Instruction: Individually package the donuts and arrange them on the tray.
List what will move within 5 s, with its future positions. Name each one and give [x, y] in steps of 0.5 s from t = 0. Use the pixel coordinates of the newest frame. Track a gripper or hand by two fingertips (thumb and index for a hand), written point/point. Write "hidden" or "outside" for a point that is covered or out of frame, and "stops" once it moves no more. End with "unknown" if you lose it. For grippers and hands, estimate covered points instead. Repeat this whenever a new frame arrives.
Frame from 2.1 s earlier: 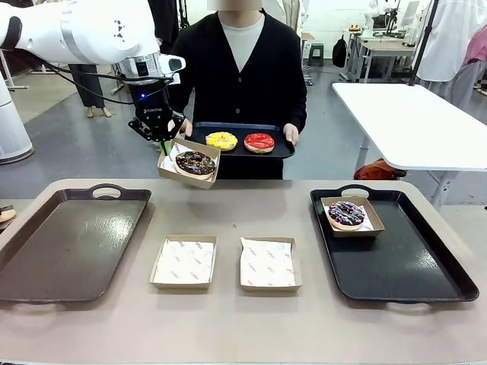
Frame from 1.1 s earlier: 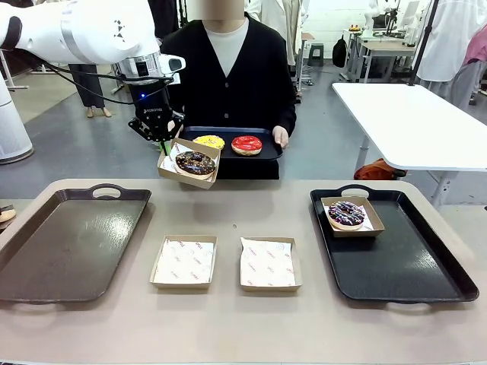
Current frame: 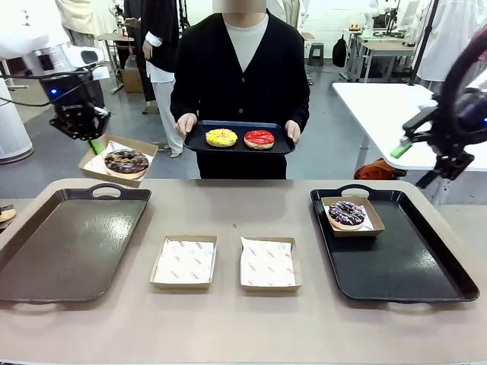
chocolate sprinkle donut: [126, 163] [107, 182] [102, 191] [100, 198] [102, 198] [103, 199] [107, 201] [112, 205] [116, 207] [117, 208] [116, 213]
paper-lined cardboard box: [119, 160] [100, 179] [95, 188] [93, 195] [94, 195] [96, 196] [100, 198] [106, 202] [110, 205] [111, 206] [111, 211]
robot's left gripper: [101, 151]/[101, 151] [77, 170]/[76, 170] [72, 183]/[72, 183] [73, 185]/[73, 185] [73, 185]/[73, 185] [74, 187]/[74, 187] [81, 190]/[81, 190] [88, 192]/[87, 192] [92, 195]/[92, 195] [92, 197]/[92, 197] [103, 194]/[80, 194]
robot's right gripper: [422, 185]/[397, 157] [369, 212]/[334, 196] [341, 227]/[306, 216] [338, 228]/[303, 218] [338, 228]/[303, 217] [325, 230]/[290, 221] [314, 246]/[277, 241] [314, 251]/[277, 246] [315, 255]/[278, 250] [315, 261]/[278, 256] [300, 264]/[290, 262]

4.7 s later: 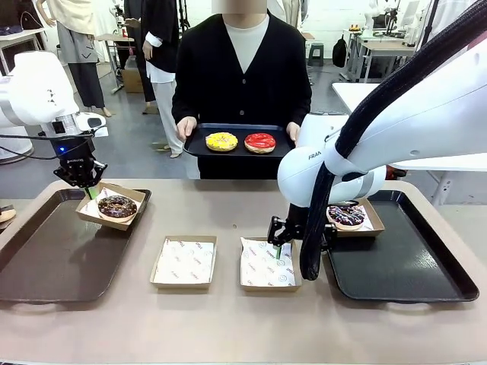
paper-lined cardboard box: [270, 264] [270, 264] [271, 263] [272, 260] [269, 220] [268, 192] [266, 175] stops
hand on the left: [188, 135]/[183, 141] [189, 135]/[184, 141] [189, 135]/[184, 141] [189, 135]/[184, 140] [189, 134]/[184, 140] [188, 134]/[183, 140] [187, 132]/[182, 139] [197, 120]/[191, 132] [249, 113]/[245, 123] [271, 133]/[266, 144] [267, 137]/[259, 150]
robot's left gripper: [100, 196]/[84, 196] [101, 195]/[82, 195] [106, 192]/[77, 193] [108, 189]/[78, 192] [93, 173]/[65, 189] [40, 162]/[30, 192] [30, 159]/[29, 195] stops
robot's right gripper: [306, 264]/[285, 261] [301, 264]/[289, 262] [295, 263]/[295, 263] [297, 261]/[296, 261] [295, 220]/[295, 220] [295, 183]/[294, 183] [289, 172]/[288, 172] stops

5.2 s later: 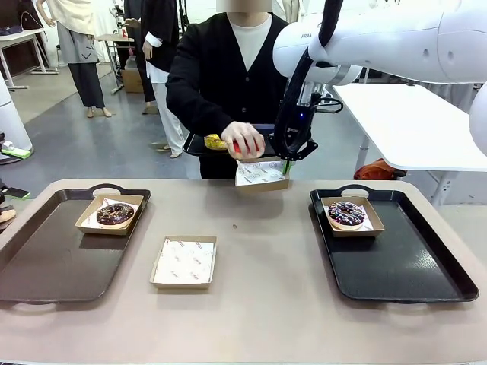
paper-lined cardboard box: [263, 176] [263, 176] [263, 177] [263, 177] [263, 177] [270, 170] [333, 166] [383, 190] [395, 207] [398, 222] [399, 225]
red glazed donut: [247, 148] [262, 174] [262, 175] [262, 175] [262, 175] [269, 168] [329, 166] [377, 192] [389, 209] [391, 225] [392, 228]
yellow sprinkle donut: [219, 141] [220, 142] [218, 141] [212, 144] [205, 144] [206, 143] [215, 141] [217, 140] stops
small dark blue tray: [238, 141] [239, 141] [237, 141] [232, 144] [224, 144] [225, 143] [234, 141] [236, 141] stops
hand on the left: [263, 141]/[255, 155] [279, 164]/[272, 181] [245, 132]/[239, 141] [183, 141]/[177, 144] [175, 140]/[168, 145] [176, 140]/[169, 145] [183, 138]/[177, 141] [186, 137]/[180, 141] stops
hand on the right: outside outside outside outside [275, 139]/[280, 144] [276, 140]/[282, 145] [285, 138]/[291, 144] [288, 139]/[294, 144] stops
robot's left gripper: [28, 158]/[28, 195] [28, 158]/[28, 195] [28, 158]/[28, 195] [28, 158]/[28, 195] [28, 158]/[28, 195] [41, 156]/[35, 190] [83, 144]/[57, 170] [135, 163]/[98, 178] [167, 189]/[129, 197] [172, 214]/[134, 219] [173, 227]/[136, 231]
robot's right gripper: [285, 173]/[285, 173] [285, 173]/[285, 173] [285, 173]/[285, 173] [285, 173]/[285, 173] [285, 173]/[285, 173] [293, 164]/[293, 164] [359, 162]/[358, 162] [409, 186]/[409, 186] [420, 218]/[419, 218] [419, 223]/[419, 223] [419, 223]/[419, 222]

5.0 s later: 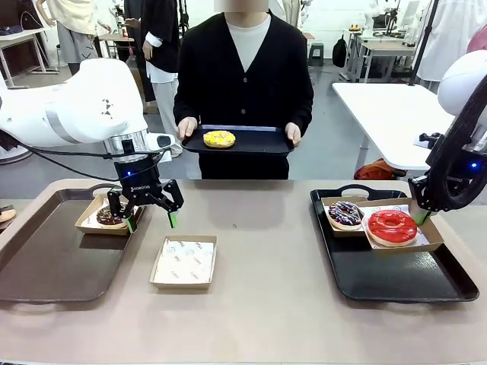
paper-lined cardboard box: [399, 225] [399, 225] [399, 225] [399, 225] [399, 231] [400, 248] [401, 258] [396, 260] [393, 259] [391, 260] [391, 264]
red glazed donut: [392, 228] [392, 228] [392, 228] [392, 228] [393, 233] [393, 251] [395, 260] [389, 262] [386, 260] [385, 262] [385, 265]
robot's left gripper: [173, 227]/[136, 231] [172, 242]/[135, 243] [177, 242]/[141, 242] [177, 242]/[142, 242] [177, 241]/[141, 242] [183, 244]/[147, 244] [187, 249]/[152, 248] [187, 249]/[151, 248] [182, 248]/[146, 248] [180, 251]/[144, 251] [168, 256]/[160, 256]
robot's right gripper: [419, 223]/[419, 222] [419, 223]/[419, 222] [419, 223]/[418, 222] [419, 223]/[419, 222] [420, 225]/[419, 225] [421, 245]/[420, 245] [423, 254]/[422, 254] [416, 258]/[416, 258] [413, 257]/[413, 257] [413, 258]/[410, 257] [427, 257]/[399, 250]

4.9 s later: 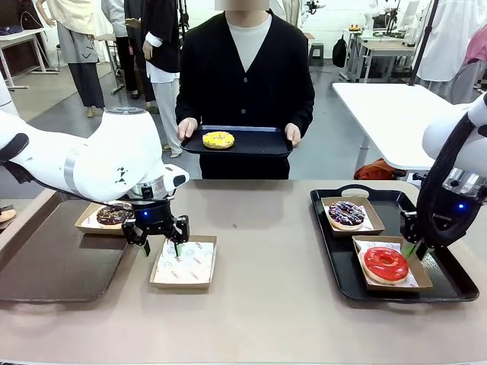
paper-lined cardboard box: [185, 262] [185, 262] [186, 262] [189, 245] [198, 215] [209, 189] [213, 177] stops
yellow sprinkle donut: [218, 139] [218, 139] [219, 138] [220, 138] [220, 139] [221, 139] [221, 139] [219, 138] [219, 138] [223, 132] [228, 149]
hand on the left: [187, 137]/[181, 140] [188, 136]/[182, 140] [189, 135]/[183, 139] [189, 135]/[183, 139] [190, 136]/[184, 139] [191, 136]/[185, 140] [191, 134]/[186, 139] [196, 125]/[189, 134] [235, 124]/[228, 134] [237, 131]/[228, 136] [251, 144]/[242, 150]
robot's left gripper: [167, 256]/[161, 256] [171, 254]/[157, 254] [164, 253]/[164, 253] [163, 244]/[163, 245] [171, 204]/[171, 204] [185, 175]/[185, 175] [189, 168]/[188, 168] stops
robot's right gripper: [432, 257]/[396, 247] [428, 258]/[399, 250] [433, 257]/[398, 247] [442, 244]/[409, 229] outside/[485, 171] outside outside outside outside outside outside

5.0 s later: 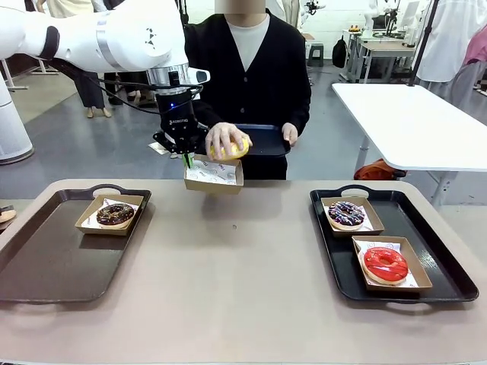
paper-lined cardboard box: [214, 174] [214, 176] [215, 176] [215, 176] [201, 175] [137, 181] [89, 195] [75, 216] [72, 223] [68, 228] [66, 230]
yellow sprinkle donut: [228, 149] [221, 165] [217, 175] [218, 175] [208, 172] [148, 180] [100, 195] [86, 217] [83, 225] [80, 229] [78, 232]
small dark blue tray: [234, 140] [235, 140] [233, 142] [226, 144] [223, 144] [236, 142] [271, 134] [308, 124] [330, 117] [363, 118] [384, 119]
hand on the left: [251, 144]/[242, 150] [243, 144]/[236, 152] [216, 143]/[210, 149] [178, 140]/[172, 145] [175, 141]/[169, 145] [186, 142]/[182, 149] [227, 137]/[228, 145] [277, 131]/[279, 138] [319, 128]/[315, 134] [368, 131]/[360, 137] [398, 135]/[389, 140]
hand on the right: [286, 139]/[292, 144] [286, 140]/[292, 145] [283, 141]/[289, 146] [276, 142]/[282, 148] [273, 141]/[280, 147] [286, 136]/[293, 141] [309, 122]/[316, 126] [329, 109]/[337, 111] [335, 101]/[343, 103] [352, 103]/[351, 105] [364, 106]/[358, 108]
robot's left gripper: [190, 166]/[189, 166] [190, 166]/[189, 166] [190, 166]/[189, 166] [190, 166]/[189, 166] [182, 163]/[182, 163] [116, 165]/[116, 165] [62, 178]/[62, 178] [53, 203]/[53, 203] [51, 214]/[50, 214] [51, 212]/[51, 212] [40, 225]/[40, 225]

